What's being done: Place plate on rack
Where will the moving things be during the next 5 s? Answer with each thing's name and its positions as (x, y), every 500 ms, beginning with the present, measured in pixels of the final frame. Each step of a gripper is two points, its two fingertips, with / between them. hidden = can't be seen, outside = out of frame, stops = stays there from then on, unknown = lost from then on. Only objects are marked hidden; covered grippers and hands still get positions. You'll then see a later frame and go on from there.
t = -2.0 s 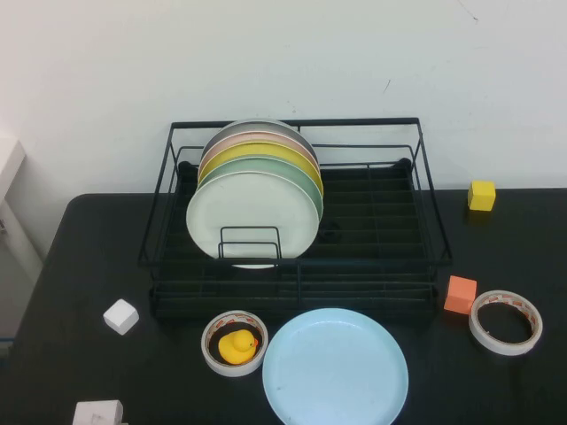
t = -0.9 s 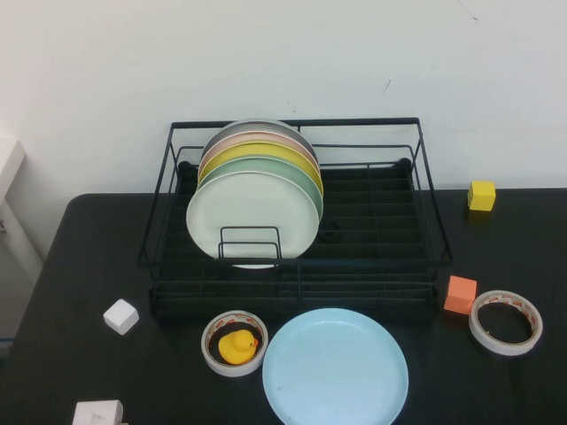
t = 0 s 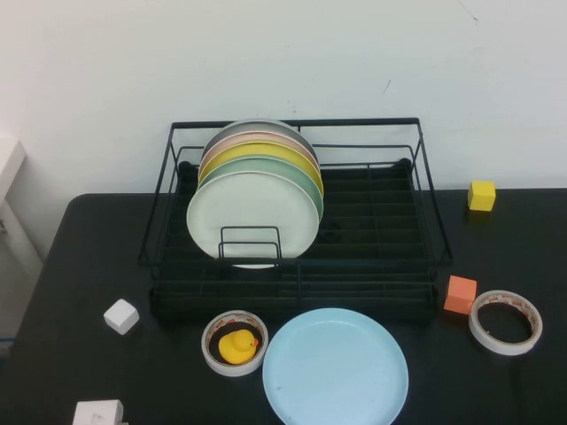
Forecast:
light blue plate: (335, 370) (335, 370) (335, 370) (335, 370) (335, 370) (335, 370) (332, 385) (329, 400) (300, 396) (231, 365) (197, 363)
robot's left gripper: outside (5, 272)/(5, 272) (125, 370)/(125, 370) (126, 316)/(126, 316) outside (29, 392)/(29, 392) (36, 382)/(36, 382) (38, 381)/(38, 381) (46, 386)/(46, 386) (64, 420)/(104, 408) (66, 415)/(101, 404)
robot's right gripper: outside outside (508, 373)/(508, 373) outside (423, 400)/(427, 398) (400, 402)/(422, 395) (379, 397)/(401, 396) (386, 397)/(392, 397) (375, 390)/(376, 390) (297, 317)/(297, 316) (250, 340)/(250, 339)

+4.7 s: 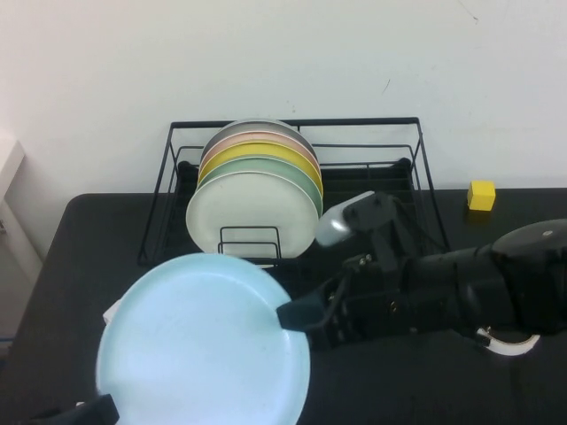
light blue plate: (204, 352) (193, 370) (181, 388) (170, 406) (163, 324) (155, 242) (148, 159) (236, 188) (257, 193) (269, 211) (274, 208)
robot's left gripper: (63, 417)/(106, 405) (80, 413)/(88, 411) (83, 413)/(92, 413) (93, 423)/outside (42, 350)/(53, 352) outside/(1, 221) (90, 134)/(100, 140) (204, 146)/(208, 154) (244, 177)/(248, 185) (253, 178)/(256, 186) (259, 188)/(262, 196)
robot's right gripper: (284, 314)/(285, 314) (241, 338)/(242, 338) (229, 352)/(238, 334) (237, 307)/(253, 282) (331, 332)/(330, 329) (410, 284)/(410, 284) (387, 363)/(387, 363) (397, 369)/(397, 368) (398, 382)/(398, 381) (399, 390)/(399, 390) (400, 392)/(400, 391)

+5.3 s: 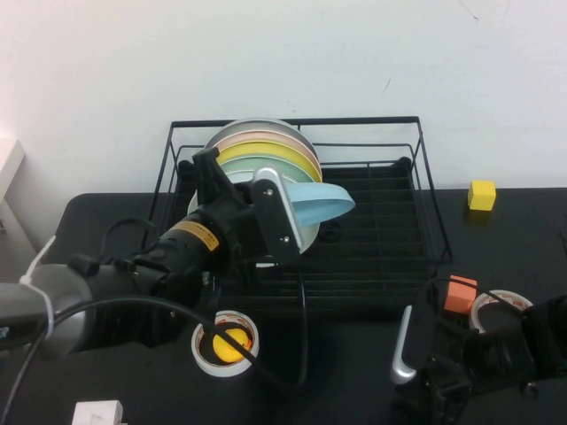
light blue plate: (282, 206) (288, 208) (282, 211) (277, 213) (276, 212) (269, 223) (256, 234) (250, 235) stops
robot's left gripper: (264, 185)/(267, 193) (261, 185)/(264, 192) (240, 174)/(243, 182) (255, 183)/(257, 191) (241, 183)/(245, 191) (238, 192)/(242, 199) (225, 181)/(237, 200) (200, 124)/(235, 160) outside/(105, 1) outside outside
robot's right gripper: (400, 392)/(400, 391) (400, 392)/(400, 391) (401, 392)/(401, 392) (403, 394)/(403, 393) (403, 394)/(403, 393) (403, 394)/(403, 393) (403, 394)/(403, 393) (397, 363)/(397, 363) (421, 243)/(422, 242) (550, 193)/(550, 192) outside

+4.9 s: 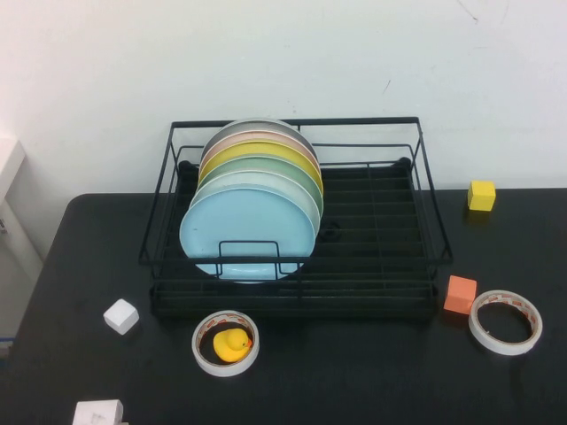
robot's left gripper: outside outside outside outside outside outside outside outside outside (14, 414)/(14, 414) outside

